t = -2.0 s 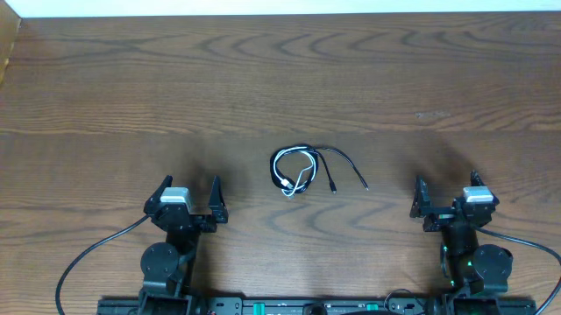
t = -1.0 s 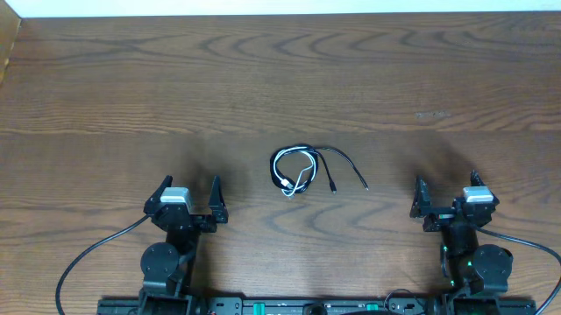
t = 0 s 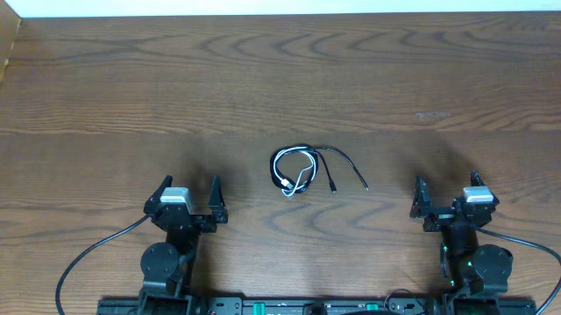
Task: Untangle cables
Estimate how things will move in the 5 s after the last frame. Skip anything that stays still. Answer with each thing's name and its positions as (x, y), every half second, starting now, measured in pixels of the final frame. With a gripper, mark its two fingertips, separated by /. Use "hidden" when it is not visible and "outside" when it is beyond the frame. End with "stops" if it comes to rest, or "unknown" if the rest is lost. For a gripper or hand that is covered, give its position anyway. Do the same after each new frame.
robot's left gripper: (174, 177)/(220, 179) (174, 177)/(220, 179) (146, 165)/(201, 168) (122, 146)/(186, 150) (142, 113)/(204, 118) (182, 124)/(232, 127) (218, 128)/(233, 127) (240, 138)/(241, 138) (250, 151)/(267, 148) (260, 156)/(282, 154) (258, 167)/(279, 165)
robot's right gripper: (421, 176)/(469, 173) (415, 175)/(464, 168) (413, 178)/(468, 159) (430, 159)/(500, 137) (407, 103)/(458, 76) (398, 96)/(441, 78) (403, 98)/(417, 92) (403, 101)/(403, 101) (370, 120)/(384, 120) (338, 152)/(348, 151) (329, 163)/(343, 160)

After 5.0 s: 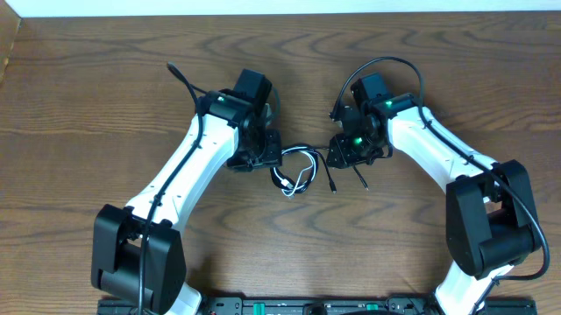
robot's left gripper: (259, 166)/(281, 164) (264, 160)/(271, 159) (263, 163)/(276, 161) (264, 171)/(278, 169) (275, 174)/(286, 173) (284, 174)/(295, 173) (258, 169)/(274, 166) (267, 174)/(284, 172) (268, 177)/(285, 174) stops
robot's right gripper: (329, 163)/(343, 160) (324, 147)/(340, 142) (326, 149)/(338, 144) (319, 157)/(334, 150) (319, 155)/(334, 150) (319, 155)/(334, 149) (322, 152)/(340, 145) (324, 152)/(340, 146) (322, 154)/(333, 149) (315, 158)/(334, 149) (325, 174)/(341, 164)

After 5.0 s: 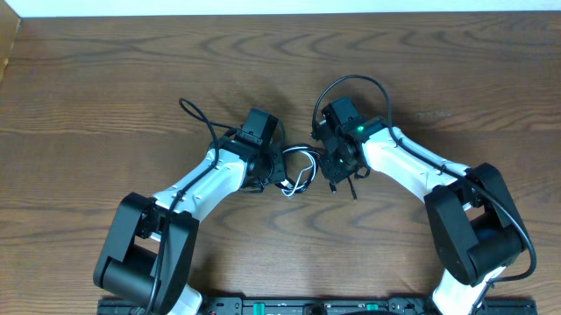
robot's left gripper: (271, 176)/(283, 173) (271, 176)/(283, 173) (271, 176)/(283, 173) (273, 175)/(281, 174) (277, 174)/(279, 174) (278, 172)/(279, 172) (278, 172)/(280, 172) (279, 170)/(280, 169) (294, 168)/(296, 168) (277, 165)/(296, 166) (273, 163)/(287, 163)
robot's right gripper: (326, 175)/(341, 165) (327, 179)/(338, 171) (330, 176)/(330, 176) (337, 167)/(337, 167) (340, 165)/(340, 165) (334, 169)/(334, 169) (326, 173)/(332, 170) (324, 173)/(332, 168) (325, 170)/(334, 166) (329, 166)/(342, 160) (327, 164)/(342, 158)

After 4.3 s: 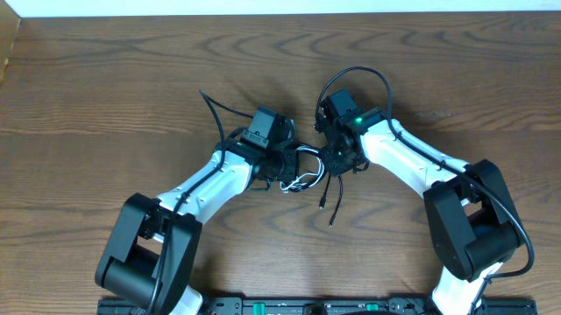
black cable: (309, 173) (312, 173) (315, 173) (316, 173) (317, 174) (320, 173) (329, 167) (324, 168) (319, 169) (315, 170) (314, 170)
white cable: (302, 169) (304, 169) (306, 170) (308, 170) (309, 171) (311, 169) (319, 164) (313, 167) (306, 169) (301, 171) (301, 171)
robot's left gripper: (292, 168)/(298, 169) (269, 162)/(288, 162) (283, 165)/(296, 165) (287, 166)/(299, 165) (288, 168)/(297, 166) (291, 167)/(295, 167) (308, 150)/(309, 150) (322, 135)/(324, 135) (315, 129)/(316, 129) (286, 151)/(291, 149) (276, 149)/(284, 147)
robot's right gripper: (330, 167)/(341, 162) (327, 164)/(342, 158) (327, 164)/(342, 158) (323, 166)/(340, 159) (322, 167)/(340, 159) (323, 165)/(339, 159) (334, 160)/(350, 155) stops

